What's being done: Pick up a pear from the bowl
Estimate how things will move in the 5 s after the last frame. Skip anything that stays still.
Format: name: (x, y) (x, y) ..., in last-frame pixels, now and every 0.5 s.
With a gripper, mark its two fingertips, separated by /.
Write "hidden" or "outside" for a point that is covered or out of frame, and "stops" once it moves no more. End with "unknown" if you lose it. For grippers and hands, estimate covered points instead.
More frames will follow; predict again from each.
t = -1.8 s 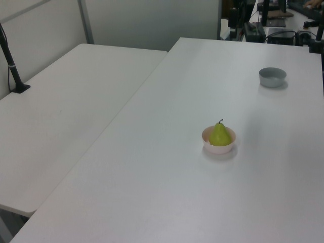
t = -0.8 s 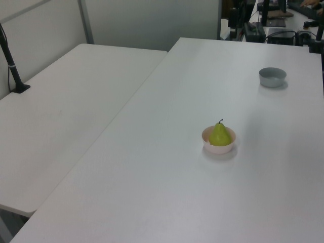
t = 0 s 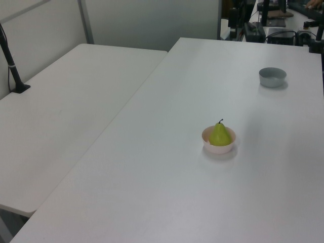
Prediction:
gripper: (239, 28)/(233, 38) (239, 29)/(233, 38) (233, 36)/(230, 46) (229, 53)/(229, 65) (230, 63)/(232, 76) (227, 91)/(229, 105) (225, 110)/(227, 125) (221, 117)/(223, 133) (222, 126)/(224, 142) stops

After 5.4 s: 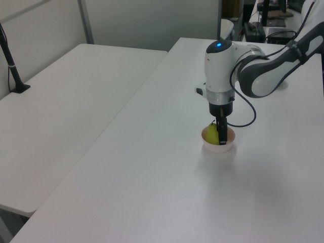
green pear: (215, 135) (214, 135) (214, 134) (213, 132) (213, 119) (212, 98) (214, 77) (218, 66) (216, 75) (213, 87) (212, 92)
gripper: (221, 130)/(223, 146) (221, 135)/(222, 148) (220, 135)/(222, 147) (220, 133)/(221, 145) (220, 121)/(222, 134) (220, 97)/(220, 110) (220, 77)/(218, 88) (228, 64)/(226, 73) (221, 78)/(219, 87) (218, 94)/(216, 103) (218, 94)/(215, 105)

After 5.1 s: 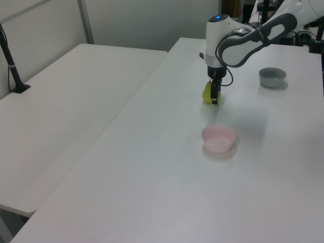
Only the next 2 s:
gripper: (218, 93)/(215, 104) (222, 72)/(219, 83) (228, 41)/(224, 52) (234, 31)/(227, 42) (235, 30)/(228, 40)

